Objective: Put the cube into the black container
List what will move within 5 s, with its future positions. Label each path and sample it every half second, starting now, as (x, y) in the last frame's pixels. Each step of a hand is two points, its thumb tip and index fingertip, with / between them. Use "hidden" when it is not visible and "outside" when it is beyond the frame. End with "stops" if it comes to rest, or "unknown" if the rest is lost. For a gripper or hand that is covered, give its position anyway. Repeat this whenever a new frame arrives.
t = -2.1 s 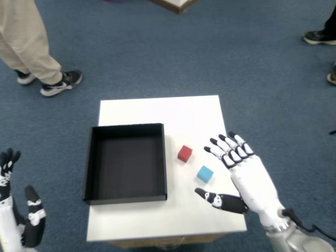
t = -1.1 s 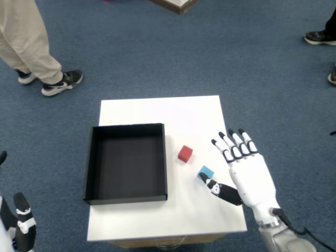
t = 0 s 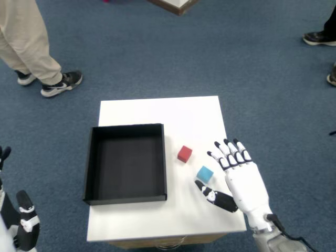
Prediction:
blue cube: (205, 174) (205, 174) (205, 174) (205, 174) (205, 174) (205, 174) (205, 174) (205, 175) (203, 175) (200, 177) (197, 178)
left robot hand: (21, 192)/(1, 148) (19, 195)/(3, 149) (20, 201)/(5, 153) (18, 203)/(2, 155) (12, 202)/(0, 157) (11, 202)/(0, 159) (14, 201)/(1, 156) (20, 203)/(4, 156) (25, 205)/(5, 159) (27, 203)/(5, 159) (30, 200)/(4, 160)
right robot hand: (196, 181)/(208, 152) (191, 180)/(203, 151) (194, 186)/(205, 161) (196, 187)/(208, 165) (201, 185)/(212, 165) (202, 181)/(213, 163) (205, 183)/(215, 167) (205, 186)/(215, 172) (200, 188)/(211, 173) (195, 188)/(207, 173) (191, 188)/(203, 173)

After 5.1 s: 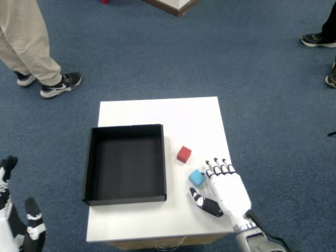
blue cube: (197, 178) (196, 178) (196, 178) (197, 178) (196, 183) (200, 185) (200, 184) (200, 179) (199, 172) (189, 161) (171, 146)
left robot hand: (30, 200)/(4, 160) (32, 200)/(5, 162) (33, 201)/(2, 164) (36, 202)/(3, 165) (37, 199)/(3, 165) (38, 198)/(4, 165) (36, 199)/(3, 167) (34, 200)/(2, 167) (33, 199)/(1, 166) (34, 198)/(2, 165) (37, 196)/(3, 163)
right robot hand: (191, 188)/(202, 173) (193, 184)/(202, 171) (193, 183)/(202, 172) (195, 184)/(205, 175) (192, 190)/(205, 183) (192, 191)/(207, 186) (193, 190)/(208, 185) (192, 185)/(208, 180) (191, 179)/(207, 173) (182, 169)/(198, 162) (165, 155)/(181, 145)

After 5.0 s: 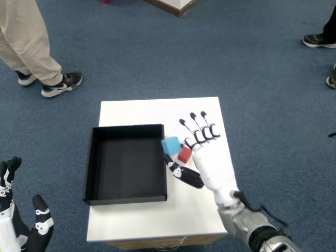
blue cube: (171, 146) (144, 142) (126, 147) (112, 149) (108, 155) (101, 163) stops
left robot hand: (37, 196)/(3, 163) (41, 194)/(8, 162) (44, 202)/(13, 170) (47, 203)/(15, 171) (49, 198)/(19, 168) (44, 194)/(17, 168) (26, 193)/(3, 168) (14, 193)/(0, 168) (11, 194)/(0, 168) (14, 193)/(0, 168) (20, 191)/(1, 167)
right robot hand: (165, 155)/(181, 145) (139, 153)/(154, 138) (121, 159)/(135, 141) (108, 162)/(122, 144) (114, 163)/(123, 145) (119, 156)/(125, 140) (141, 133)/(146, 116) (205, 118)/(200, 102) (243, 130)/(234, 114) (250, 138)/(243, 123) (250, 141)/(244, 126)

